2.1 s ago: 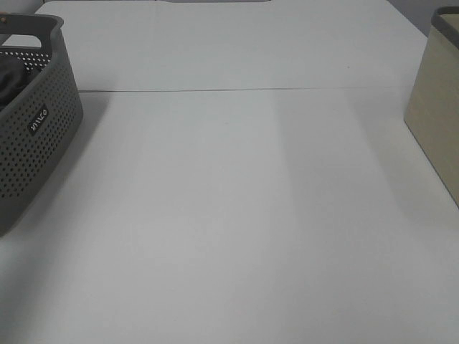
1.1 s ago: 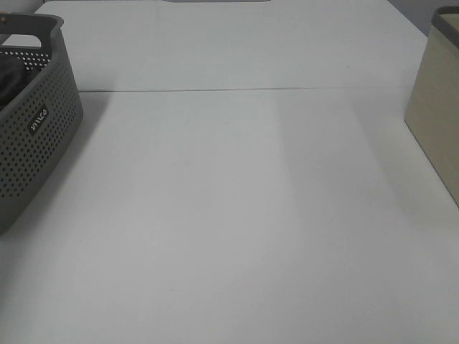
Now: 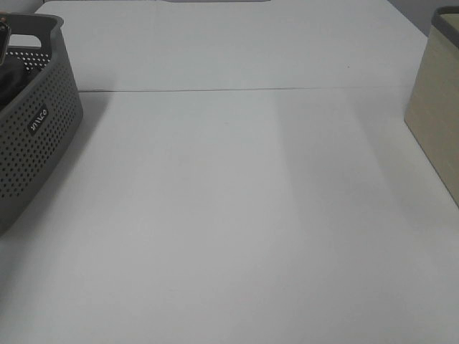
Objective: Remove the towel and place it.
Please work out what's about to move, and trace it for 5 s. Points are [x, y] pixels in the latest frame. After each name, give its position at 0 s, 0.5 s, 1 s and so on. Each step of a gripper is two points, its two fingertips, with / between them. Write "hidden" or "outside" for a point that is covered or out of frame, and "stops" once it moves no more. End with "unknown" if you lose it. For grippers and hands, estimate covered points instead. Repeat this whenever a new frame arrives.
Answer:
dark grey towel: [11, 80] [11, 80] [10, 80] [11, 79] [31, 72] [52, 65] [99, 62] [136, 54] [155, 53] [159, 57] [161, 55]
right gripper: outside outside outside outside outside outside outside [397, 100]/[423, 97] [335, 92]/[369, 85] [233, 90]/[273, 75] [201, 89]/[238, 70]

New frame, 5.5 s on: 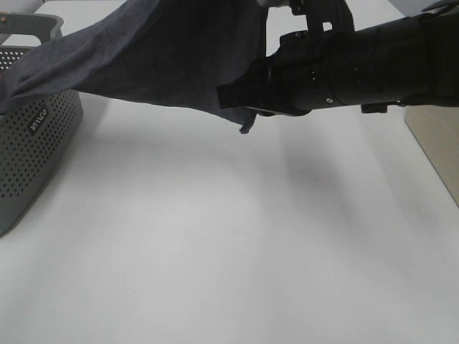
dark grey towel: [164, 56] [165, 65] [171, 72] [205, 69] [233, 81] [243, 83] [239, 72] [240, 64] [241, 55] [230, 52] [216, 51]
right gripper: [218, 97]/[247, 82] [221, 124]/[240, 113] [230, 139]/[239, 133] [279, 77]/[286, 73] outside outside outside outside outside outside outside

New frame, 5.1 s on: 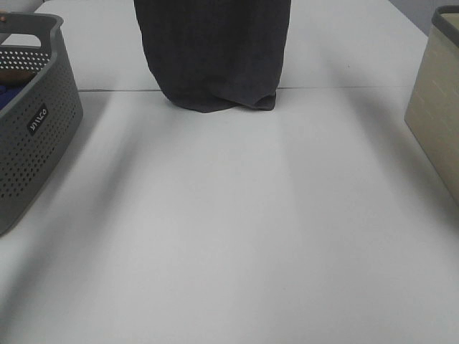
dark grey towel: [214, 51] [223, 56] [225, 58] [217, 59] [207, 66] [214, 91] [230, 128] [238, 192] [242, 235] [242, 244] [242, 247]
left gripper: outside outside outside outside outside [61, 51]/[70, 45] [50, 133]/[60, 125] [42, 259]/[52, 251] [37, 335]/[47, 327] outside outside
right gripper: outside outside outside outside outside outside [425, 64]/[432, 71] [430, 196]/[436, 205] [433, 276]/[439, 285] outside outside

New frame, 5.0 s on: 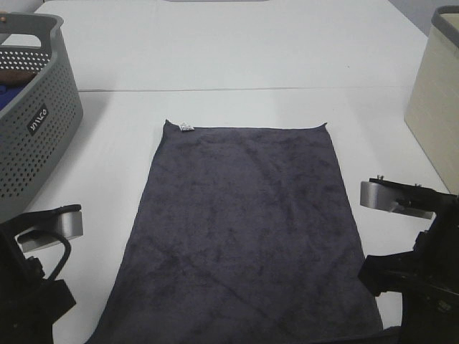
left gripper: outside outside outside outside outside outside [166, 288]/[184, 314] [122, 144]/[171, 171] [93, 95]/[143, 100] [112, 115]/[160, 120] [146, 131]/[189, 130]
right gripper: outside outside outside outside outside outside [378, 225]/[427, 211] [388, 117]/[437, 118] [367, 93]/[410, 97] [338, 96]/[380, 100] [324, 114]/[360, 120]

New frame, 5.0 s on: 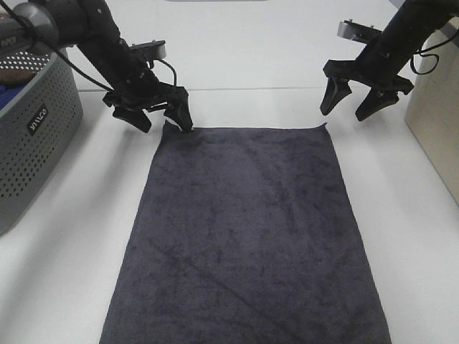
dark grey towel: [244, 248] [244, 248] [244, 248] [245, 248] [243, 247] [234, 240] [226, 226] [224, 218] [220, 214] [219, 214] [219, 221]
left gripper: [146, 131]/[189, 130] [155, 134]/[196, 130] [160, 135]/[201, 133] [180, 140]/[203, 139] [182, 141]/[186, 140] [174, 124]/[179, 123] [181, 90]/[186, 88] [188, 76]/[193, 73] [187, 74]/[192, 71] [189, 74]/[194, 71] [190, 84]/[195, 80]
right gripper: [324, 114]/[360, 120] [309, 130]/[341, 138] [307, 132]/[337, 140] [298, 136]/[318, 138] [308, 139]/[313, 139] [306, 125]/[310, 125] [302, 92]/[305, 92] [294, 72]/[298, 73] [286, 62]/[290, 63] [288, 61]/[291, 62] [286, 74]/[290, 76]

